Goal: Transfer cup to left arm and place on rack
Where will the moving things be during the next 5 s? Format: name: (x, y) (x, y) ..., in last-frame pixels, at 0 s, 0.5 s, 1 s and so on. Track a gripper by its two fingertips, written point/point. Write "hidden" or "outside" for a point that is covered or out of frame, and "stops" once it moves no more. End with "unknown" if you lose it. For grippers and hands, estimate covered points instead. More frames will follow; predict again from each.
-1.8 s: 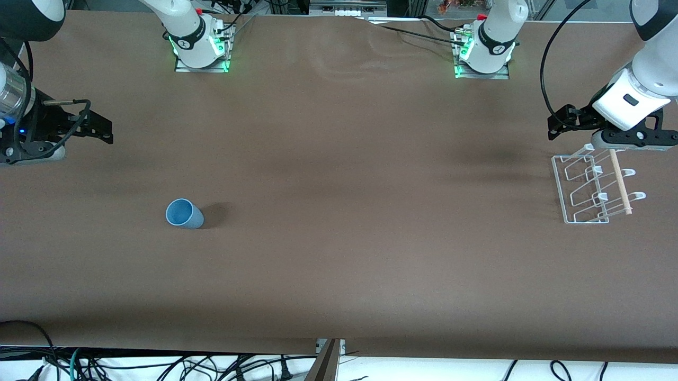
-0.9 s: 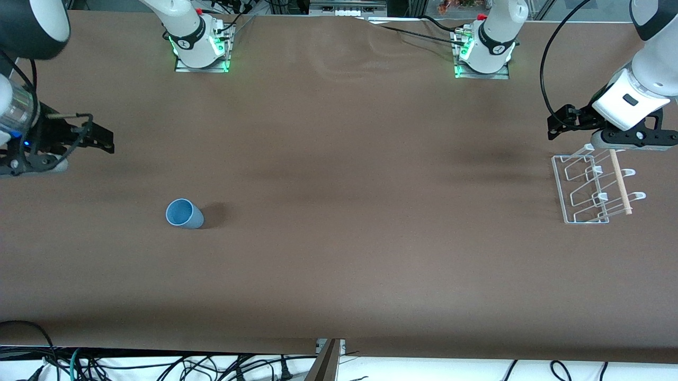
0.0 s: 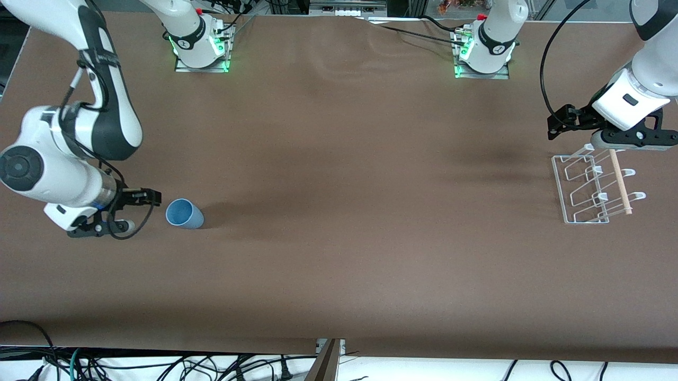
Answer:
blue cup: (184, 214) (184, 214) (184, 214) (184, 214) (201, 215) (219, 217) (270, 207) (328, 195) (361, 185) (378, 178) (383, 177)
robot's left gripper: (550, 136)/(590, 138) (550, 136)/(590, 138) (550, 136)/(590, 138) (549, 136)/(589, 138) (550, 136)/(590, 138) (550, 136)/(591, 138) (550, 136)/(591, 138) (522, 134)/(557, 139) (491, 145)/(520, 166) (455, 163)/(472, 195) (436, 167)/(444, 204)
robot's right gripper: (122, 205)/(156, 202) (146, 213)/(175, 211) (151, 212)/(180, 210) (160, 211)/(179, 210) (171, 211)/(173, 211) (196, 218)/(197, 217) (258, 208)/(259, 208) (314, 194)/(316, 194) (345, 184)/(346, 184) (365, 177)/(366, 177) (368, 176)/(369, 176)

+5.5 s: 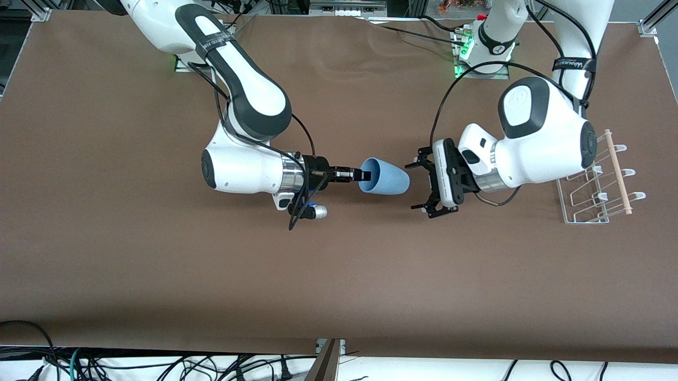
blue cup: (383, 177) (383, 177) (383, 177) (394, 175) (423, 169) (472, 170) (539, 164) (586, 155) (606, 153) (619, 156) (618, 159)
robot's left gripper: (407, 168)/(413, 205) (402, 164)/(405, 200) (380, 165)/(384, 197) (382, 167)/(385, 194) (413, 159)/(414, 187) (473, 162)/(477, 188) (534, 152)/(544, 176) (580, 142)/(595, 164) (602, 144)/(617, 164) (615, 146)/(630, 167) (616, 150)/(629, 170)
robot's right gripper: (368, 176)/(369, 176) (369, 176)/(370, 176) (369, 176)/(370, 176) (370, 176)/(372, 176) (332, 191)/(349, 193) (255, 206)/(278, 207) (185, 216)/(213, 210) (111, 208)/(148, 202) (40, 169)/(88, 166) (54, 159)/(98, 155) (54, 159)/(98, 156)

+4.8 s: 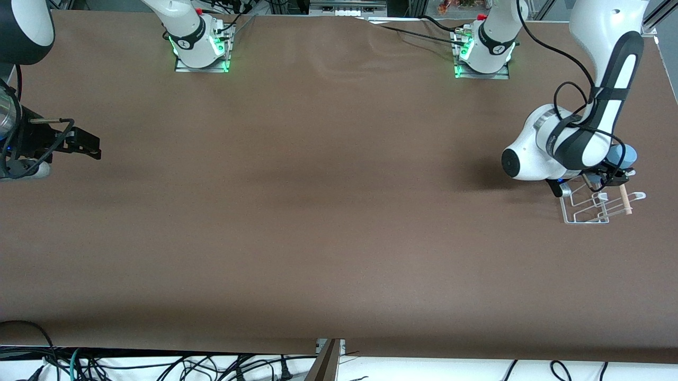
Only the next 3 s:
blue cup: (620, 158) (615, 162) (576, 179) hidden hidden hidden (576, 179)
robot's left gripper: (616, 149)/(630, 169) (614, 152)/(626, 173) (610, 154)/(623, 181) (617, 156)/(638, 182) (597, 155)/(634, 174) (555, 162)/(594, 180) (541, 153)/(582, 164)

